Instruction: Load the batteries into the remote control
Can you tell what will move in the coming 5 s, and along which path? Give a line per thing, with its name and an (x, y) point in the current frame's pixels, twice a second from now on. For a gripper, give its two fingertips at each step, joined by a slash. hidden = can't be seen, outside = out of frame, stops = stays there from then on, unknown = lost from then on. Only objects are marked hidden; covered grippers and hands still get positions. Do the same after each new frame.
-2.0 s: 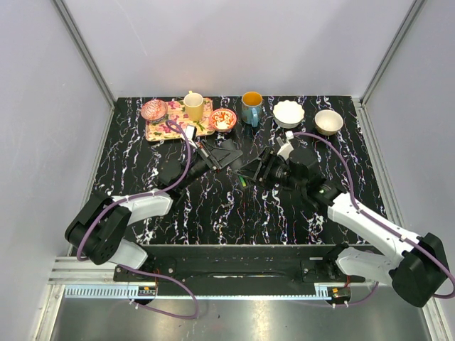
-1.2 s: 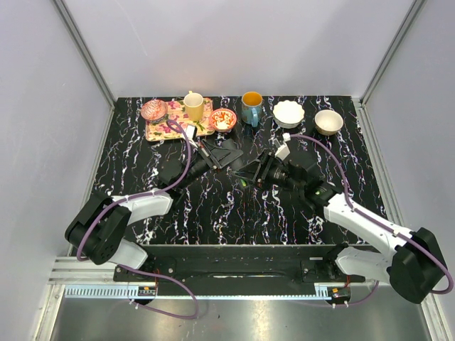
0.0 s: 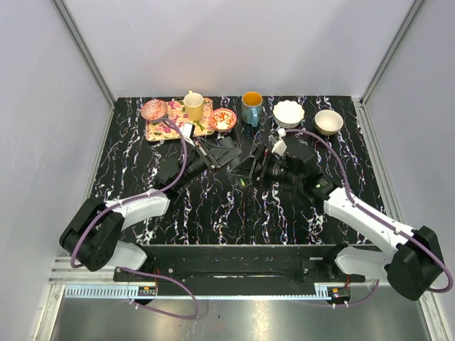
black remote control: (236, 162) (229, 165) (205, 185) (201, 193) (201, 195) stops
green battery: (241, 179) (233, 181) (211, 200) (207, 208) (207, 211) stops
green battery: (245, 178) (236, 180) (214, 198) (210, 206) (210, 210) stops
robot's left gripper: (241, 150)/(241, 149) (234, 153)/(234, 152) (206, 172)/(206, 172) (206, 180)/(206, 180) stops
robot's right gripper: (229, 172)/(240, 180) (252, 169)/(269, 170) (240, 210)/(258, 208) (224, 204)/(243, 198) (224, 204)/(241, 197) (223, 206)/(238, 199) (225, 206)/(235, 201) (232, 203)/(232, 203) (252, 193)/(252, 193) (255, 188)/(258, 187) (255, 188)/(258, 187)

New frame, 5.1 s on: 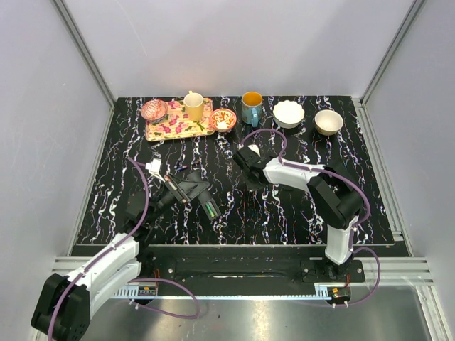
black remote control: (204, 195) (215, 190) (227, 180) (234, 175) (234, 176) (235, 177) (236, 180) (236, 180) (237, 181) (238, 183) (240, 185)
green battery: (210, 211) (220, 205) (231, 195) (238, 189) (239, 190) (239, 192) (240, 195) (241, 195) (241, 195) (243, 197) (244, 199)
green battery: (213, 210) (223, 204) (235, 194) (241, 188) (241, 190) (242, 192) (243, 194) (244, 194) (244, 195) (246, 197) (247, 199)
robot's left gripper: (208, 182)/(208, 182) (220, 178)/(220, 178) (234, 164)/(235, 164) (240, 163)/(240, 162) (240, 164)/(240, 163) (242, 166)/(242, 166) (242, 169)/(242, 168) (243, 170)/(243, 169) (243, 169)/(243, 168) (245, 172)/(245, 171) (247, 173)/(247, 172)
robot's right gripper: (256, 188)/(256, 188) (266, 186)/(266, 186) (260, 187)/(260, 187) (250, 191)/(250, 191) (246, 192)/(246, 192) (246, 194)/(246, 194) (247, 196)/(247, 196) (247, 193)/(247, 193) (248, 192)/(249, 192) (246, 192)/(253, 190) (244, 187)/(255, 184)

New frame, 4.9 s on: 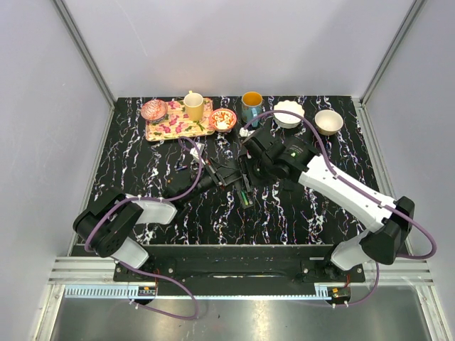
robot's right gripper: (244, 188)/(255, 185) (249, 188)/(267, 181) (247, 202)/(262, 194) (243, 199)/(253, 192) (243, 198)/(253, 192) (243, 203)/(251, 196) (243, 203)/(250, 197) (242, 201)/(248, 196) (243, 199)/(246, 196) stops

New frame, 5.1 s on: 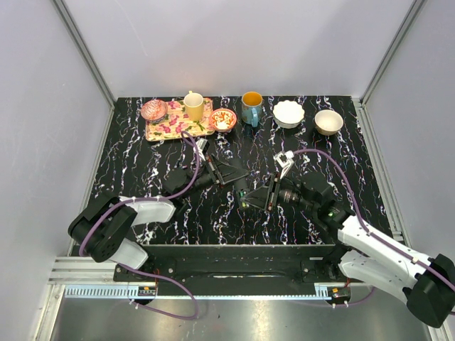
black remote control: (240, 183) (243, 188) (243, 188) (240, 188) (224, 183) (216, 191) (215, 195) (216, 195) (216, 195) (217, 193) (225, 177)
green battery: (242, 200) (244, 205) (244, 205) (241, 204) (226, 198) (219, 206) (218, 210) (220, 210) (220, 210) (221, 208) (229, 191)
green battery: (245, 199) (247, 204) (247, 204) (245, 203) (230, 197) (223, 205) (222, 209) (223, 209) (223, 209) (225, 207) (232, 190)
black battery cover: hidden hidden hidden hidden (288, 185) (288, 185) (288, 185) (288, 185) (287, 186) (285, 187) (275, 184)
robot's left gripper: (249, 172)/(249, 172) (251, 176)/(251, 175) (251, 176)/(251, 175) (251, 176)/(250, 175) (230, 171)/(230, 171) (221, 179)/(221, 179) (221, 183)/(222, 183) (222, 183)/(223, 182) (222, 183)/(223, 182) (224, 182)/(224, 182) (229, 166)/(230, 165)
robot's right gripper: (241, 197)/(244, 196) (239, 194)/(242, 193) (239, 197)/(240, 197) (236, 198)/(244, 196) (262, 173)/(281, 173) (278, 184)/(294, 186) (282, 180)/(297, 182) (280, 183)/(294, 184) (282, 183)/(291, 184) (280, 187)/(288, 188) (268, 185)/(277, 185)

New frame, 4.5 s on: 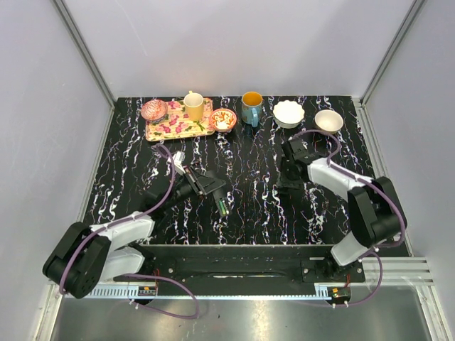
black remote control: (218, 193) (225, 176) (237, 178) stops
green battery: (221, 207) (230, 190) (241, 192) hidden hidden hidden hidden hidden hidden hidden hidden
green battery: (225, 207) (232, 188) (244, 191) hidden hidden hidden hidden hidden hidden hidden hidden
black battery cover: (284, 187) (274, 184) (266, 185) (253, 189) (250, 189) (247, 189) stops
robot's left gripper: (224, 182)/(225, 181) (230, 165)/(230, 164) (243, 168)/(243, 167) stops
robot's right gripper: (279, 186)/(288, 187) (268, 184)/(276, 183) (260, 188)/(269, 185) (249, 194)/(258, 191) (248, 193)/(256, 189) (246, 192)/(254, 188) stops

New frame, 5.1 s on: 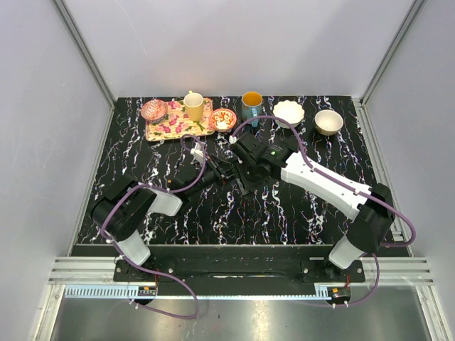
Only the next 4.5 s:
robot's right gripper: (242, 192)/(253, 188) (241, 194)/(253, 188) (241, 193)/(253, 188) (241, 191)/(253, 187) (239, 188)/(252, 183) (237, 186)/(253, 180) (242, 170)/(264, 166) (259, 178)/(275, 182) (255, 177)/(263, 182) (252, 184)/(257, 187)

